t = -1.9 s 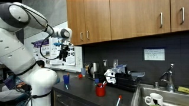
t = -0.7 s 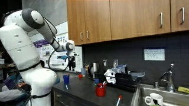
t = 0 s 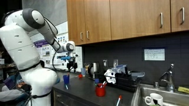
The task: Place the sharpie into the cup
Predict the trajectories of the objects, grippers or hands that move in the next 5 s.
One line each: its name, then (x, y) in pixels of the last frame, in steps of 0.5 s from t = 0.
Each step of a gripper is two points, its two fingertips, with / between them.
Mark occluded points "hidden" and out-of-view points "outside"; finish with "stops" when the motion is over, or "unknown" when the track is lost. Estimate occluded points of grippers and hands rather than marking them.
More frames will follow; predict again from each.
gripper: (75, 72)/(70, 72) (75, 76)/(68, 76) (75, 76)/(67, 76) (75, 76)/(67, 77) (75, 76)/(67, 78) (74, 77)/(66, 79) (73, 80)/(65, 81) (72, 82)/(64, 84) (70, 85)/(62, 87) (69, 85)/(61, 88) (68, 84)/(60, 86)

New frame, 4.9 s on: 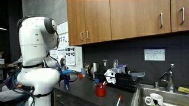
white marker with green cap: (66, 87) (66, 87) (66, 87) (66, 87) (67, 85) (68, 83) (68, 81) (67, 75) (64, 72) (62, 71) (63, 72)
gripper: (68, 84)/(60, 86) (69, 82)/(61, 84) (69, 83)/(62, 85) (70, 84)/(63, 86) (69, 85)/(66, 86) (68, 85)/(67, 85) (69, 81)/(68, 82) (67, 75)/(66, 75) (62, 70)/(61, 70) (60, 68)/(59, 68) (60, 69)/(59, 69)

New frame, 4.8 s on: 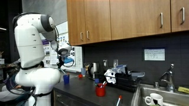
white marker with green cap: (62, 71) (63, 73) (63, 73) (63, 72) (63, 73) (63, 74) (64, 75) (65, 77) (66, 77) stops
gripper: (60, 68)/(59, 68) (61, 70)/(60, 70) (60, 70)/(59, 70) (60, 69)/(59, 69) (60, 68)/(59, 69) (61, 70)/(60, 70) (62, 71)/(61, 71) (63, 72)/(62, 73) (65, 72)/(62, 73) (71, 72)/(65, 74) (74, 75)/(67, 76)

